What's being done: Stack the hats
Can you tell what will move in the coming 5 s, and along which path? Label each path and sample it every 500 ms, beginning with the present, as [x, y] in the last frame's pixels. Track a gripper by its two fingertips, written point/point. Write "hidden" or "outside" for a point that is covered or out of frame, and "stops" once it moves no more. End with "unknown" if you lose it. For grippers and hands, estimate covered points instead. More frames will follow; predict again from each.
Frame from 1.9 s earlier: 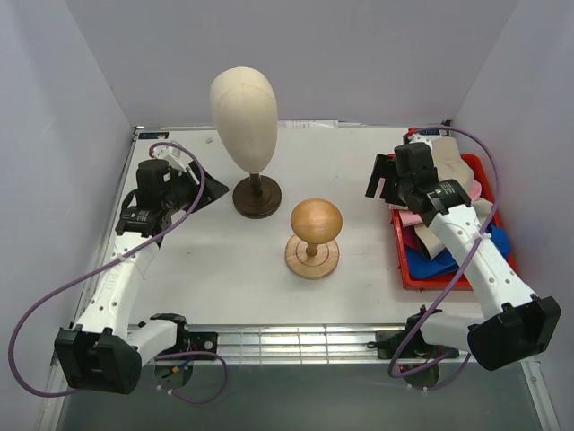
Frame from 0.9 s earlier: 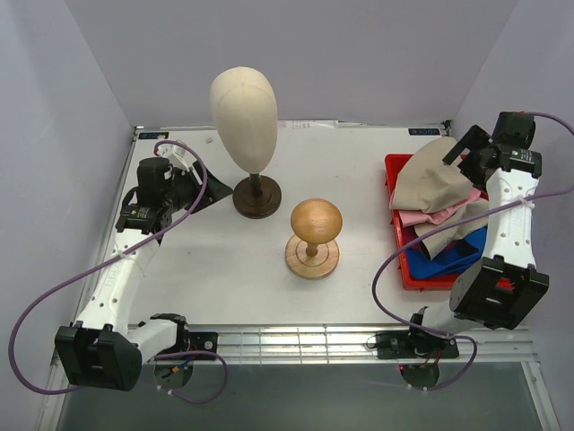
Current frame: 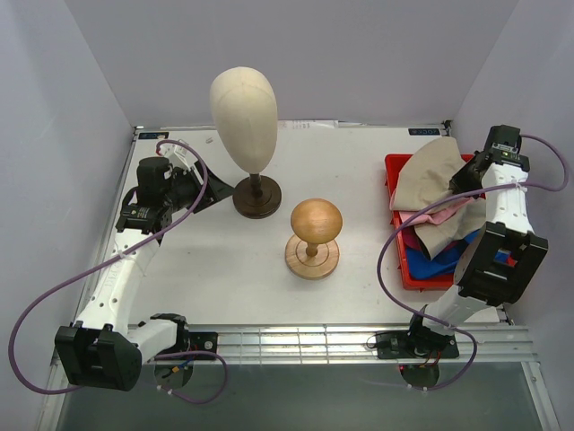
beige bucket hat: [431, 178] [418, 140] [391, 103] [343, 67] [288, 71] [265, 77] [266, 76] [261, 84] [256, 90] [249, 98] [244, 105]
left gripper: [234, 190]/[227, 196] [232, 180]/[225, 186] [229, 161]/[222, 169] [224, 131]/[215, 142] [222, 100]/[216, 114] [216, 91]/[211, 107] [208, 98]/[200, 116] [214, 96]/[204, 114] [218, 92]/[210, 109] [210, 94]/[207, 99] [204, 102]/[202, 106]
right gripper: [450, 184]/[453, 188] [438, 125]/[441, 129] [414, 72]/[417, 77] [372, 29]/[374, 34] [318, 29]/[320, 34] [292, 35]/[294, 39] [288, 36]/[291, 40] [280, 41]/[283, 46] [268, 49]/[271, 53] [256, 57]/[258, 61] [251, 68]/[253, 72]

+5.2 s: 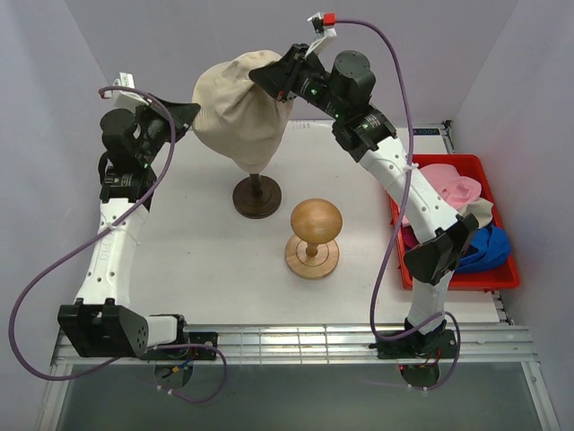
beige bucket hat: [242, 108] [235, 114] [236, 116] stops
left gripper: [201, 106]/[199, 109] [193, 115]/[192, 118] [198, 127]/[196, 130] [204, 132]/[202, 134] [205, 130]/[204, 133] [205, 131]/[203, 134] stops
right gripper: [249, 73]/[251, 77] [248, 87]/[268, 106] [258, 89]/[279, 114] [290, 89]/[309, 107] [289, 98]/[297, 109] [280, 105]/[287, 114] [280, 112]/[282, 117] [279, 107]/[282, 118] [270, 101]/[278, 116] [271, 106]/[276, 114] [272, 110]/[275, 114]

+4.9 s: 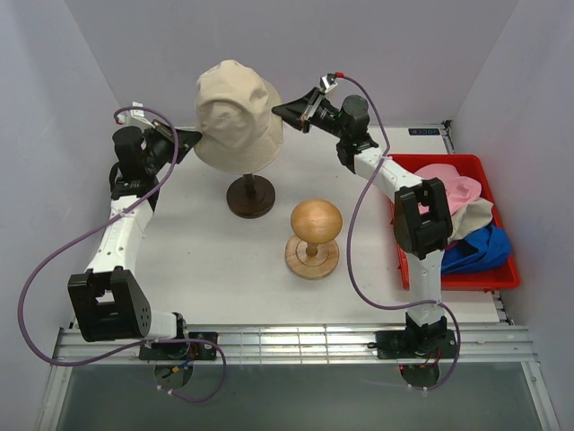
pink bucket hat: [437, 195] [437, 195] [437, 195] [437, 195] [437, 195] [437, 195] [437, 195] [437, 195] [436, 195] [425, 173] [395, 114]
left gripper: [202, 134]/[200, 136] [204, 135]/[202, 137] [203, 136]/[201, 138] [198, 132]/[194, 137] [192, 122]/[185, 131] [192, 107]/[181, 120] [199, 107]/[188, 120] [202, 109]/[190, 122] [203, 110]/[191, 123] [202, 105]/[192, 118] [201, 91]/[193, 104]
right gripper: [272, 110]/[274, 113] [273, 112]/[275, 115] [273, 110]/[274, 113] [276, 112]/[282, 119] [294, 117]/[305, 129] [362, 136]/[381, 148] [424, 190]/[442, 204] [434, 196]/[451, 212] [443, 200]/[450, 208] [435, 171]/[437, 175] [408, 97]/[411, 101]

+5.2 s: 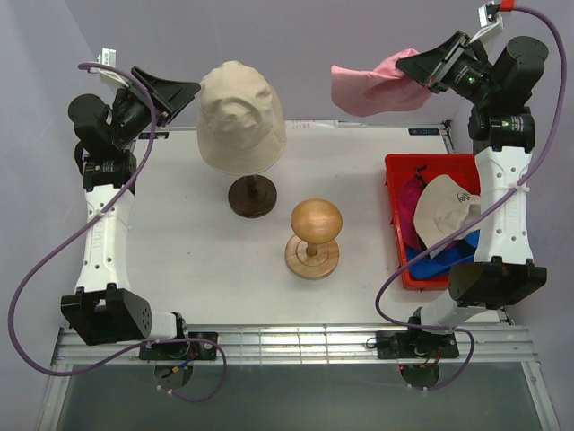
pink bucket hat: [381, 87] [361, 95] [348, 101] [345, 108] [342, 115] [339, 120] [337, 124] [334, 120] [311, 104] [278, 93] [258, 91]
left gripper: [200, 85]/[194, 97] [246, 91]/[242, 103] [277, 99]/[277, 113] [282, 106]/[290, 124] [283, 104]/[295, 124] [282, 105]/[294, 125] [284, 110]/[290, 128] [297, 105]/[295, 115] [287, 79]/[286, 83] [254, 61]/[252, 64] [223, 59]/[221, 63]
right gripper: [396, 63]/[398, 67] [378, 66]/[380, 71] [368, 70]/[370, 75] [367, 77]/[368, 82] [364, 86]/[365, 90] [362, 92]/[364, 96] [360, 97]/[361, 102] [355, 97]/[356, 102] [331, 87]/[332, 91] [298, 73]/[300, 77] [281, 73]/[282, 77]

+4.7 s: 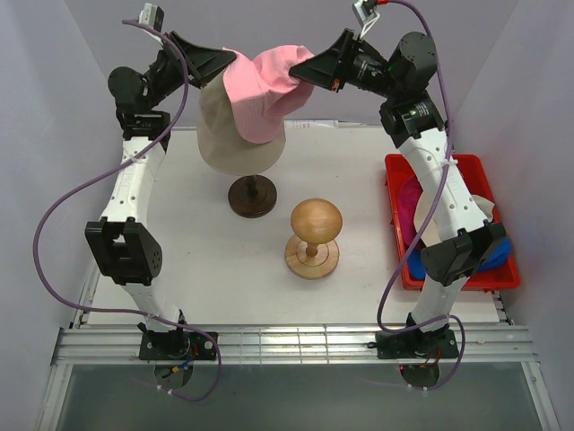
pink bucket hat: [266, 91] [252, 91] [245, 95] [243, 98] [243, 99] [241, 101] [240, 104] [238, 106] stops
left gripper: [236, 55]/[234, 58] [211, 63]/[210, 67] [201, 78]/[199, 82] [199, 90]/[197, 94] [200, 98]/[198, 101] [201, 107]/[199, 110] [202, 116]/[200, 119] [202, 123]/[200, 126] [202, 127]/[200, 130] stops
right gripper: [289, 70]/[291, 74] [274, 76]/[276, 80] [275, 81]/[286, 88] [282, 85]/[300, 97] [284, 90]/[305, 104] [282, 100]/[304, 113] [281, 110]/[303, 122] [284, 107]/[297, 119] [286, 107]/[292, 122] [284, 108]/[291, 123] [281, 111]/[289, 120]

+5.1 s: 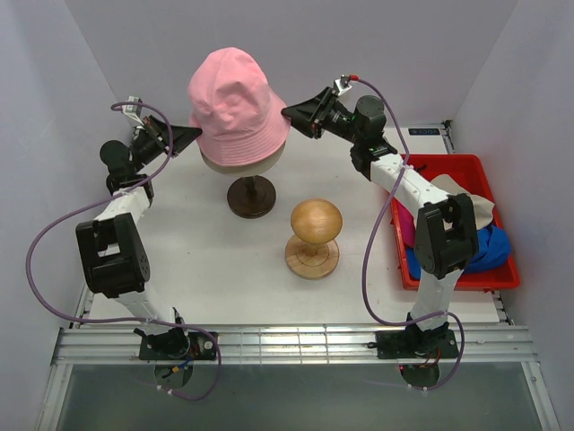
left gripper: [203, 130]/[201, 133] [201, 131]/[200, 134] [200, 131]/[199, 134] [201, 133]/[199, 136] [196, 130]/[196, 135] [184, 118]/[185, 128] [188, 109]/[188, 118] [198, 112]/[197, 119] [201, 115]/[200, 119] [202, 117]/[201, 119] [199, 113]/[198, 120]
right gripper: [281, 111]/[289, 119] [281, 117]/[284, 121] [283, 122]/[284, 125] [283, 123]/[284, 125] [282, 121]/[284, 124] stops

